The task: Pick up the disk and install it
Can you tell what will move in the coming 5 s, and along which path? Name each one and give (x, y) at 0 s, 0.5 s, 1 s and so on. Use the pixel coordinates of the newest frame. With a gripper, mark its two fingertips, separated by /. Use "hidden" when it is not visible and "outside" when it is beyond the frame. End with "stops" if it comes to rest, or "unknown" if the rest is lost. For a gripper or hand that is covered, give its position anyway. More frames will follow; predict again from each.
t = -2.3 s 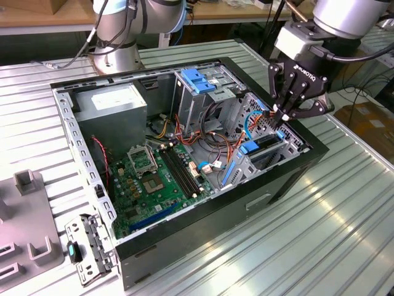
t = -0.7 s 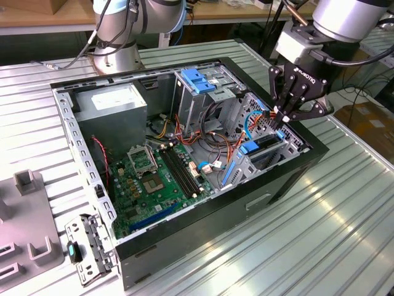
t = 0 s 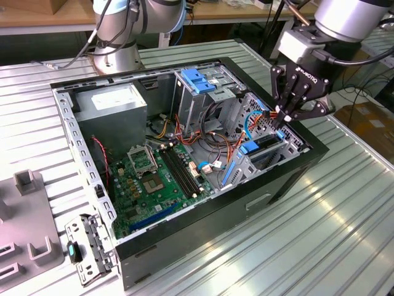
black SATA power connector: (277, 119) (279, 118) (282, 118) (285, 117) (288, 116) (290, 116) stops
gripper: (280, 124)/(280, 124) (283, 123)/(283, 123) (283, 122)/(284, 122) (288, 120)/(288, 121) (291, 119)/(291, 119) (294, 116)/(294, 117) stops

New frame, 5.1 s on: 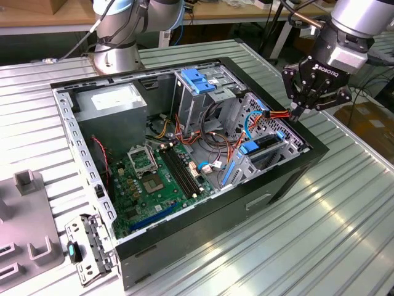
gripper: (294, 116)/(294, 116) (293, 114)/(293, 114) (292, 111)/(292, 111) (295, 109)/(295, 109) (294, 108)/(295, 108) (293, 107)/(296, 109) (291, 106)/(298, 109) (290, 106)/(299, 109) (289, 105)/(299, 108) (287, 107)/(297, 109) (286, 109)/(296, 111)

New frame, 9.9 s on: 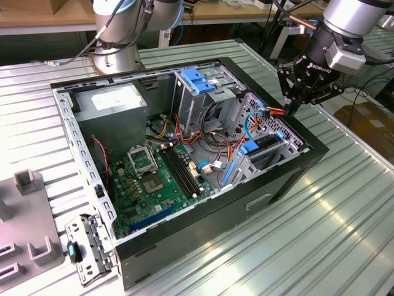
black SATA power connector: (288, 112) (287, 113) (286, 113) (285, 114) (285, 114) (283, 115) (280, 117) (278, 118) (276, 119) (274, 121) (273, 122)
gripper: (287, 110)/(290, 111) (286, 110)/(289, 111) (285, 111)/(288, 112) (285, 111)/(288, 112) (284, 111)/(287, 112) (282, 112)/(285, 113) (280, 113)/(283, 114) (280, 114)/(282, 115) (279, 115)/(282, 116) (275, 118)/(278, 119) (275, 118)/(278, 120)

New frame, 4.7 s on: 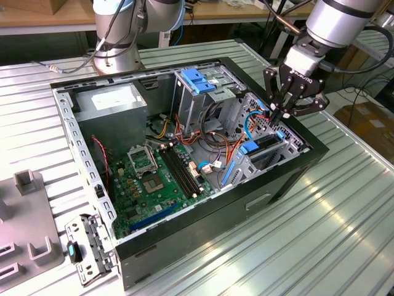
black SATA power connector: (273, 121) (273, 122) (272, 122) (272, 122) (272, 123) (270, 123) (269, 124) (269, 126) (269, 128) (270, 130) (270, 131)
gripper: (275, 118)/(278, 120) (275, 118)/(278, 120) (275, 118)/(277, 120) (275, 118)/(277, 120) (274, 119)/(276, 121) (271, 120)/(274, 122) (271, 121)/(273, 123) (272, 123)/(274, 125) (274, 126)/(276, 128) (273, 128)/(275, 130) (273, 130)/(275, 132)

